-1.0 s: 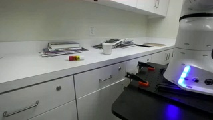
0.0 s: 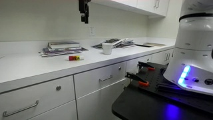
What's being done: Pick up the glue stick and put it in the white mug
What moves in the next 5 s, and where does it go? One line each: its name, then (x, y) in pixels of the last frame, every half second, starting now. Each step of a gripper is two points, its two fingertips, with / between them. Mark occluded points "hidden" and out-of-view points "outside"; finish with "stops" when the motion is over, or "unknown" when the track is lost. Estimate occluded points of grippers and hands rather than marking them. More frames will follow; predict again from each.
red and yellow glue stick: (75, 58) (75, 58) (75, 58) (75, 58) (75, 58) (71, 52) (81, 41) (91, 30) (99, 29) (101, 30) (104, 36)
gripper: (86, 23)/(83, 22) (76, 40)/(78, 40) (73, 49)/(73, 51) (74, 54)/(73, 56) (73, 58)/(73, 60) (69, 53)/(68, 54) (75, 35)/(74, 34) (88, 29)/(88, 28) (97, 28)/(97, 27) (99, 30)/(100, 29) (102, 35)/(103, 35)

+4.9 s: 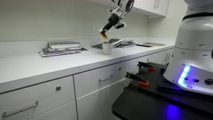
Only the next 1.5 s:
red and yellow glue stick: (104, 35) (104, 39) (105, 43) (106, 46)
gripper: (102, 34)/(103, 34) (102, 37)/(103, 37) (103, 39)/(104, 39) (101, 38)/(105, 37)

